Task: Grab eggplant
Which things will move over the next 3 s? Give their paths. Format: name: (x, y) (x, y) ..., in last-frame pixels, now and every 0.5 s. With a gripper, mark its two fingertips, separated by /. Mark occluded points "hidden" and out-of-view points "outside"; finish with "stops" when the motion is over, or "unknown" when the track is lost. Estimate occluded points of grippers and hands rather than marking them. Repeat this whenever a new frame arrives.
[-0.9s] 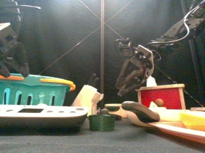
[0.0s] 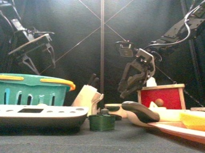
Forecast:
left gripper: (39, 75)/(54, 68) (42, 93)/(58, 86) (45, 101)/(60, 95) (44, 105)/(59, 101) (42, 108)/(57, 105) (41, 109)/(54, 107) (40, 110)/(51, 108)
right gripper: (119, 91)/(122, 97) (117, 88)/(119, 95) stops

